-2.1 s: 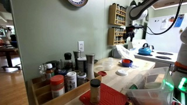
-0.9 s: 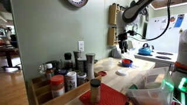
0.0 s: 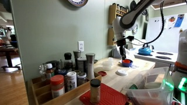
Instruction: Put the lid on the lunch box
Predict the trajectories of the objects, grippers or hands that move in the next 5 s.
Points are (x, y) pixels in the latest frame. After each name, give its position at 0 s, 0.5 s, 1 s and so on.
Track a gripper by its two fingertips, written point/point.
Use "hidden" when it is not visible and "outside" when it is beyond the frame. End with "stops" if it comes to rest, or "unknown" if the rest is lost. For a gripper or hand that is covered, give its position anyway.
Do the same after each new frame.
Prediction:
white round lid: (122, 73) (122, 73) (122, 73) (122, 73) (120, 73) (119, 72) (118, 71) (118, 69) (118, 65) (118, 61) (113, 59)
gripper: (125, 58)/(124, 60) (125, 65)/(125, 68) (124, 68)/(124, 72) (125, 70)/(125, 73) (124, 70)/(123, 74) (121, 70)/(120, 74) (120, 69)/(118, 73) (120, 68)/(119, 71) (121, 63)/(119, 66) (120, 60)/(119, 63) (114, 58)/(114, 61)

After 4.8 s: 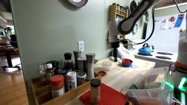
white round lid: (115, 59) (110, 59) (108, 60) (108, 61) (107, 61) (107, 61) (107, 61) (107, 61) (108, 61) (107, 63) (107, 63)
gripper: (116, 59)/(116, 61) (111, 59)/(111, 61) (109, 60)/(110, 62) stops

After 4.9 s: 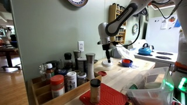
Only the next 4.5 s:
gripper: (109, 60)/(109, 62) (109, 59)/(110, 61) (110, 58)/(110, 61) (110, 57)/(110, 61) (110, 57)/(110, 61) (110, 57)/(110, 60) (111, 58)/(110, 61) (111, 57)/(110, 61) (112, 56)/(111, 59) (111, 52)/(109, 54)

